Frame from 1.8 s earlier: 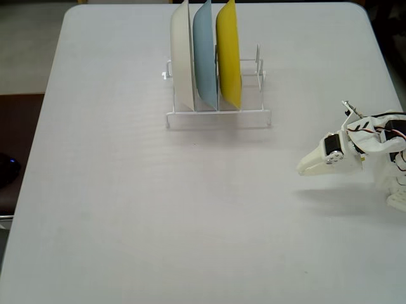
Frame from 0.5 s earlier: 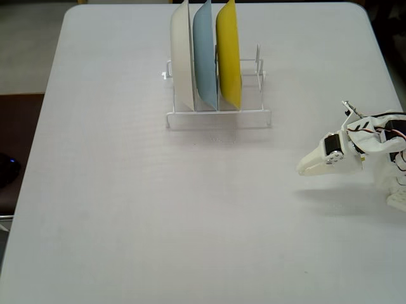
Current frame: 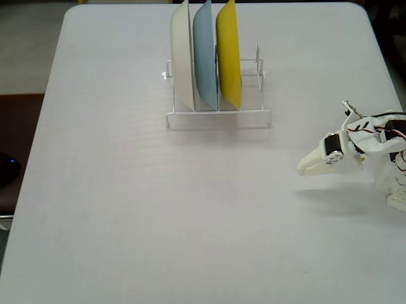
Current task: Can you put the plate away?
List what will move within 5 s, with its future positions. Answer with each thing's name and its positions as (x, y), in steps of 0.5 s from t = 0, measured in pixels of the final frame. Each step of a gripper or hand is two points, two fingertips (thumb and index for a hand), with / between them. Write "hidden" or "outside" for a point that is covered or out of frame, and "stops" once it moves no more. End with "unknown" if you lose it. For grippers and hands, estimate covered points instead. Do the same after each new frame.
orange plate: hidden hidden hidden (88, 195) (222, 177) (244, 172) (246, 172) (248, 171) stops
human hand: outside outside outside (77, 229)/(101, 257) (206, 204)/(244, 238) (232, 196)/(266, 231) (237, 197)/(268, 231) (241, 198)/(271, 231) (245, 199)/(273, 231) stops
gripper: (298, 168)/(298, 168) (298, 168)/(298, 168) (298, 168)/(298, 168) (298, 168)/(298, 168) (298, 168)/(298, 168) (298, 168)/(298, 168) (298, 162)/(297, 162) (269, 130)/(269, 130) (247, 139)/(236, 133) (228, 148)/(212, 143) (214, 153)/(198, 148)

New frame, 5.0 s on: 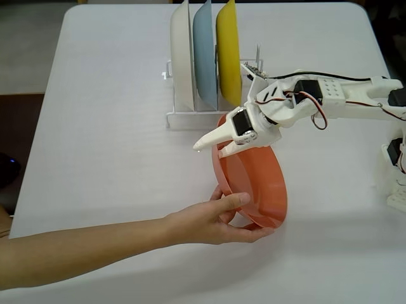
orange plate: (249, 171) (244, 145) (238, 119) (266, 62) (286, 13) (292, 6) (281, 16) (270, 26) (263, 43) (263, 52) (257, 54)
human hand: (247, 198)/(273, 230) (247, 210)/(266, 233) (246, 221)/(259, 235) (170, 236)/(191, 236) outside outside outside outside outside outside outside
gripper: (214, 153)/(198, 148) (211, 154)/(208, 153) (226, 111)/(226, 111) (297, 38)/(297, 37) outside outside outside outside (270, 24)/(270, 24) (271, 27)/(271, 27) (266, 39)/(254, 28)

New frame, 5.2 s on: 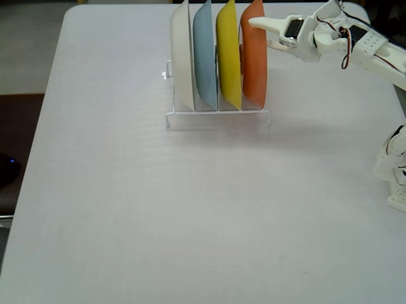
gripper: (267, 41)/(251, 26) (277, 37)/(262, 14) (282, 132)/(277, 122) (290, 150)/(290, 149) (290, 153)/(290, 153) (288, 157)/(288, 157) (289, 158)/(289, 158) (297, 169)/(297, 169) stops

